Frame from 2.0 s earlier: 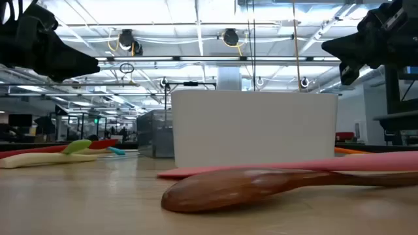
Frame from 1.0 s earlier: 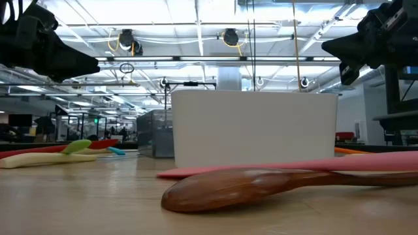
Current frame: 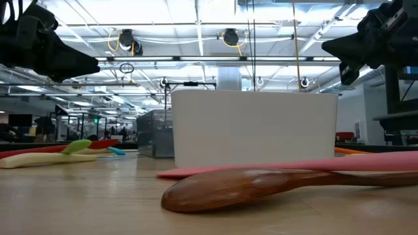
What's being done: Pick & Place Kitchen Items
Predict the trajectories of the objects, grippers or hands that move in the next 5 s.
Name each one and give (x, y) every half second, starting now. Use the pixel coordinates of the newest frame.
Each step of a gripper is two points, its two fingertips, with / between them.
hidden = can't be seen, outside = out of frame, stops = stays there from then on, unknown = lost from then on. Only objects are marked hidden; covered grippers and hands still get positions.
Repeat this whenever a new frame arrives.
robot's left gripper: (101, 68)/(98, 62) (101, 68)/(98, 62) (101, 68)/(98, 62) (101, 68)/(98, 62) (101, 68)/(98, 62) (101, 67)/(98, 60) (102, 57)/(101, 41) (98, 65)/(102, 50) (97, 60)/(101, 44) (99, 47)/(104, 32) (109, 24)/(118, 11)

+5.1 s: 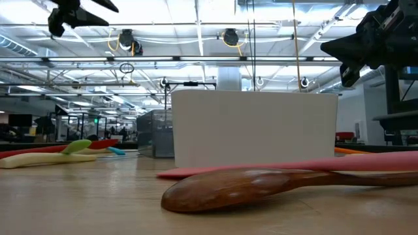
robot's left gripper: (111, 22)/(120, 9) (123, 54)/(135, 43) (99, 90)/(113, 84) (88, 92)/(103, 85) (88, 87)/(103, 79) (83, 88)/(98, 79) (72, 105)/(85, 100) (29, 125)/(42, 125) (31, 142)/(44, 141) (21, 152)/(33, 153) (12, 168)/(22, 172)

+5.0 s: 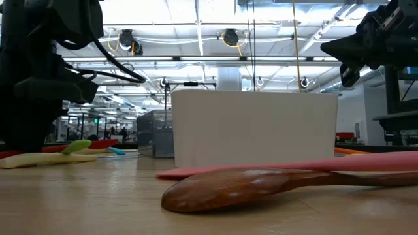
red spoon: (55, 149) (62, 126) (69, 103) (81, 79) (113, 51) (144, 29) (166, 43) (175, 72) (171, 91) (170, 105) hidden
robot's left gripper: (12, 168)/(22, 172) (9, 168)/(11, 169) (17, 135)/(20, 135) (86, 82)/(89, 79) (123, 49)/(126, 44) (149, 28)/(152, 24) (173, 44)/(176, 41) (179, 72)/(182, 70) (172, 94)/(176, 92) (171, 110)/(176, 108) (172, 111)/(181, 107)

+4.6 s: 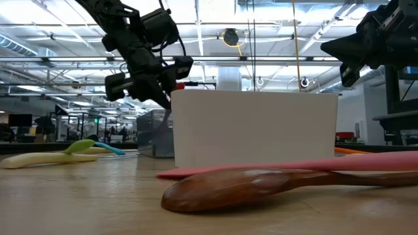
robot's left gripper: (172, 110)/(178, 107) (172, 112)/(182, 107) (171, 102)/(189, 91) (177, 64)/(189, 47) (173, 46)/(181, 27) (175, 33)/(178, 10) (172, 34)/(173, 11) (173, 34)/(173, 11) (161, 35)/(157, 10) (131, 37)/(122, 13) (116, 46)/(104, 23)

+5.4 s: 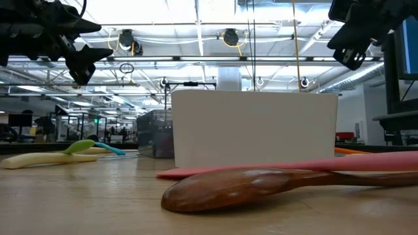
robot's left gripper: (113, 52)/(100, 29) (114, 55)/(102, 34) (114, 58)/(103, 37) (112, 56)/(99, 34) stops
robot's right gripper: (330, 45)/(330, 45) (355, 67)/(355, 67) (373, 91)/(373, 91) (377, 93)/(385, 102) (381, 91)/(392, 104) (359, 72)/(370, 89) (365, 79)/(376, 95) (382, 110)/(395, 122) (383, 137)/(398, 143) (384, 155)/(399, 158) (382, 158)/(397, 161)

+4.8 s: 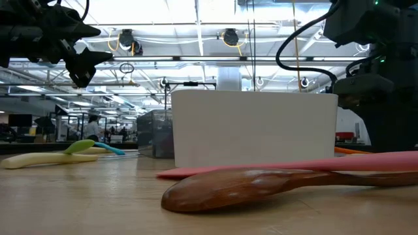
orange utensil: (379, 155) (379, 155) (380, 154) (382, 148) (384, 142) (385, 136) (384, 152) stops
robot's right gripper: (382, 158)/(397, 161) (381, 159)/(396, 161) (388, 160)/(392, 161) (376, 145)/(379, 146) (385, 107)/(385, 107) (384, 84)/(385, 84) (386, 92)/(386, 92) (370, 94)/(393, 109) (381, 127)/(402, 139) outside outside

